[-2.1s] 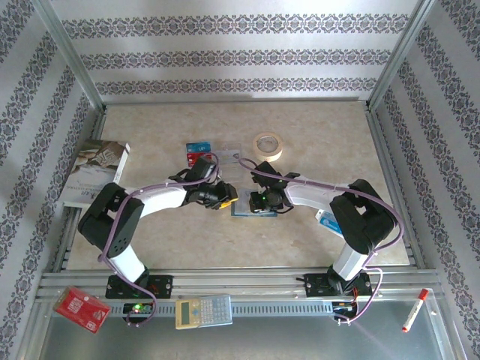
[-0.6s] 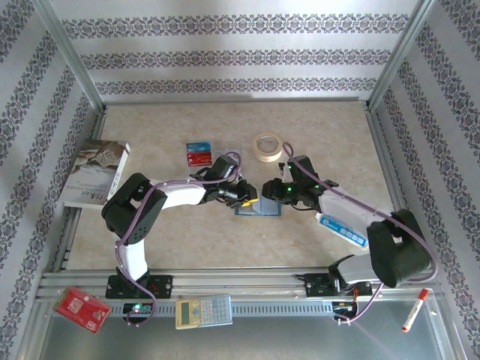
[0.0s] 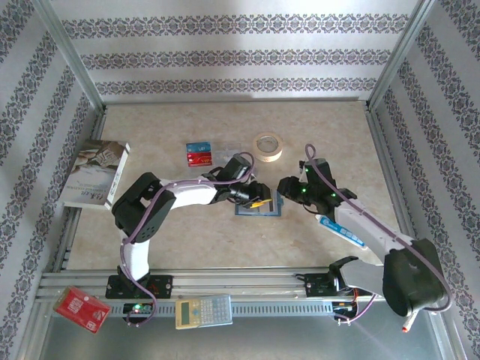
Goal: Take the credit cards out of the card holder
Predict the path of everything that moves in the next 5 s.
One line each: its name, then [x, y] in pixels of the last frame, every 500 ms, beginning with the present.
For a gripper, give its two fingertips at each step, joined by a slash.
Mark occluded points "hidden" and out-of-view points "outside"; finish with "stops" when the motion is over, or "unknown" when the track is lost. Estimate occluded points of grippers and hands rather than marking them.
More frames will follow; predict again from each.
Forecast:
white card with black stripe: [266, 202] [265, 202] [265, 202] [264, 202] [264, 202] [263, 201] [258, 201] [251, 197] [253, 187] [254, 183] [254, 180]
robot's left gripper: [264, 202]/[272, 199] [257, 202]/[261, 201] [255, 205]/[259, 203] [255, 203]/[259, 201] [257, 202]/[260, 200] [257, 202]/[258, 202] [252, 202]/[252, 202] [244, 195]/[244, 195] [248, 187]/[248, 186] [248, 182]/[249, 182] [248, 181]/[248, 181]
robot's right gripper: [279, 185]/[285, 187] [269, 199]/[273, 201] [268, 202]/[272, 203] [268, 201]/[271, 203] [266, 200]/[270, 202] [267, 200]/[270, 203] [270, 200]/[275, 203] [267, 187]/[273, 190] [255, 174]/[264, 183] [256, 170]/[262, 178] [253, 174]/[258, 181]

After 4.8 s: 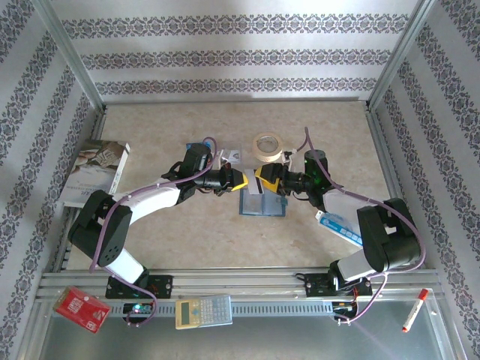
white card with black stripe: [254, 182] [253, 178] [253, 179] [251, 164] [248, 160] [239, 149] [232, 143] [229, 150] [227, 156] stops
robot's left gripper: [248, 182]/[248, 181] [246, 180]/[247, 179] [231, 178]/[239, 172] [238, 171]/[245, 164] [246, 162]/[247, 162] [236, 162]/[236, 162] [230, 142]/[231, 142] [226, 148]/[227, 148] [225, 150]/[225, 151] [224, 151]/[224, 154] [226, 147]/[226, 151]
robot's right gripper: [256, 172]/[262, 180] [253, 173]/[255, 176] [255, 176]/[255, 177] [254, 161]/[254, 161] [251, 157]/[251, 157] [264, 150]/[268, 161] [268, 159]/[279, 168] [272, 164]/[286, 173] [275, 163]/[290, 173] [274, 165]/[289, 175] [273, 167]/[288, 177]

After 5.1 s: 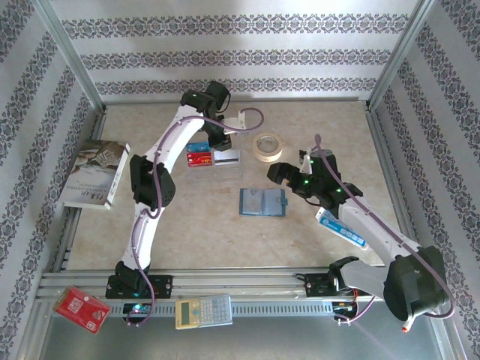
robot's left gripper: [227, 142]/[228, 148] [204, 145]/[217, 152] [193, 159]/[211, 158] [221, 183]/[232, 179] [246, 207]/[252, 204] [247, 208]/[253, 205] [251, 208]/[255, 206] [253, 204]/[253, 204] [248, 203]/[253, 201] [262, 197]/[267, 194] [248, 199]/[255, 197]
robot's right gripper: [269, 171]/[286, 180] [251, 196]/[270, 195] [253, 202]/[271, 201] [259, 203]/[271, 203] [261, 202]/[272, 203] [262, 202]/[272, 203] [262, 202]/[272, 203] [263, 198]/[275, 200] [266, 187]/[280, 189] [278, 186]/[291, 191] [278, 187]/[290, 192]

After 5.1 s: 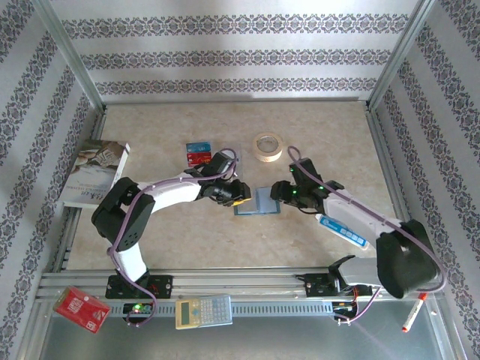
robot's left gripper: [244, 201]/[251, 198] [231, 203]/[237, 199] [237, 204]/[242, 201] [242, 204]/[246, 202] [243, 206]/[248, 204] [243, 207]/[247, 205] [242, 208]/[247, 207] [248, 204]/[249, 204] [255, 198]/[260, 196] [265, 197]/[271, 194] [258, 198]/[263, 195]
robot's right gripper: [274, 191]/[286, 195] [250, 206]/[263, 204] [253, 205]/[262, 204] [253, 205]/[262, 204] [253, 204]/[261, 204] [253, 203]/[260, 204] [254, 204]/[259, 205] [254, 202]/[261, 203] [271, 185]/[280, 189] [283, 182]/[291, 187] [268, 195]/[273, 197]

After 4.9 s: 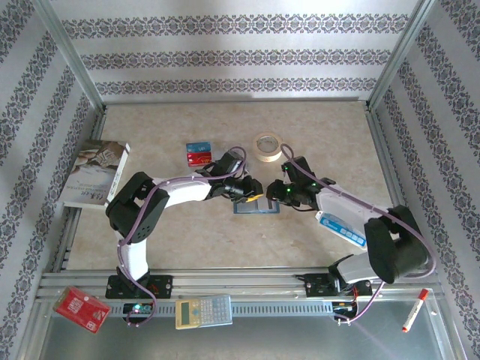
white card with black stripe: [265, 200] [264, 200] [263, 200] [260, 199] [252, 198] [247, 194] [250, 184] [253, 175] [252, 168] [251, 163] [250, 161]
robot's left gripper: [259, 196]/[264, 194] [256, 203]/[260, 200] [257, 202]/[261, 200] [258, 202]/[258, 202] [251, 198]/[251, 198] [242, 196]/[242, 196] [247, 182]/[247, 182] [248, 176]/[248, 175] [245, 173]/[246, 171] [242, 160]/[243, 156] [245, 157]/[245, 155]
robot's right gripper: [269, 192]/[275, 194] [269, 200]/[273, 202] [268, 201]/[272, 202] [268, 201]/[272, 202] [270, 199]/[275, 201] [266, 185]/[276, 190] [259, 166]/[265, 175] [255, 166]/[257, 172] [255, 166]/[255, 166] [254, 161]/[254, 161] [253, 157]/[253, 157]

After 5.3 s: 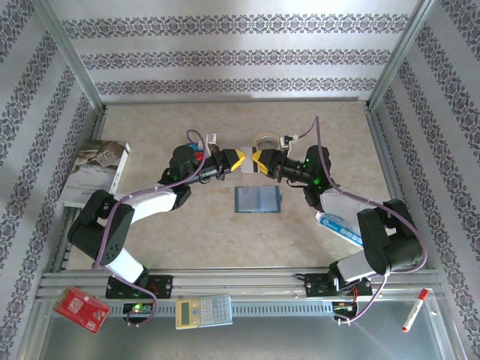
white card with black stripe: [249, 160] [231, 146] [224, 143] [224, 148] [224, 153] stops
robot's left gripper: [245, 155]/[245, 155] [226, 137]/[226, 137] [224, 145]/[225, 145] [229, 147]/[229, 147] [228, 152]/[228, 153] [228, 152]/[228, 153] [229, 147]/[229, 154] [217, 134]/[227, 149] [194, 152]/[219, 157] [206, 172]/[224, 168] [240, 204]/[248, 200]
robot's right gripper: [253, 154]/[254, 158] [267, 158]/[275, 168] [271, 167]/[285, 177] [273, 167]/[288, 176] [271, 167]/[286, 177] [270, 168]/[284, 178] [269, 169]/[284, 179] [251, 188]/[271, 191] [246, 202]/[265, 199] [256, 202]/[267, 200] [258, 201]/[268, 200]

